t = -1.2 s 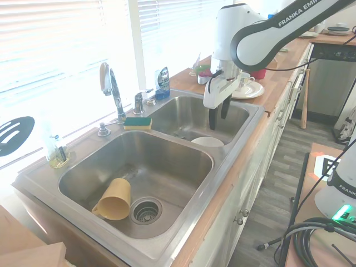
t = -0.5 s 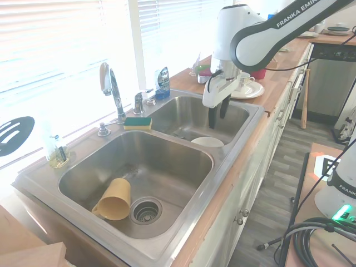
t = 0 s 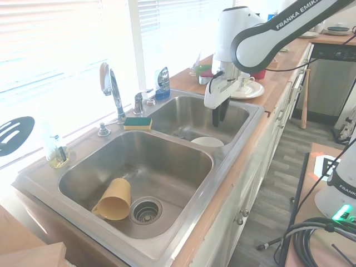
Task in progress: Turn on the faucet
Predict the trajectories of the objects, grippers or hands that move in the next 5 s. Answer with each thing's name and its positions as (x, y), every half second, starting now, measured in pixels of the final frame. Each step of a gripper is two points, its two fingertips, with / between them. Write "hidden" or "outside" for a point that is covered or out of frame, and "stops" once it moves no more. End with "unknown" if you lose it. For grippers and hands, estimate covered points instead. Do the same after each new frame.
chrome faucet lever handle: (142, 94) (142, 94) (142, 94) (142, 94) (140, 92) (139, 92) (139, 91) (139, 91) (138, 91) stops
white robot gripper with black fingers: (215, 126)/(221, 121) (196, 120)/(200, 117) (174, 112)/(176, 111) (159, 108)/(160, 108) (148, 101)/(150, 101) (151, 103)/(153, 103) (157, 108)/(159, 107) (163, 112)/(165, 112) (154, 105)/(156, 104) (146, 97)/(148, 97) (140, 90)/(141, 89)

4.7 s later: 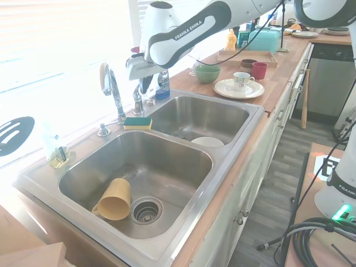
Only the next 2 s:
white robot gripper with black fingers: (142, 94)/(144, 93) (138, 87)/(140, 87) (143, 97)/(145, 97) (173, 106)/(174, 105) (199, 113)/(201, 113)

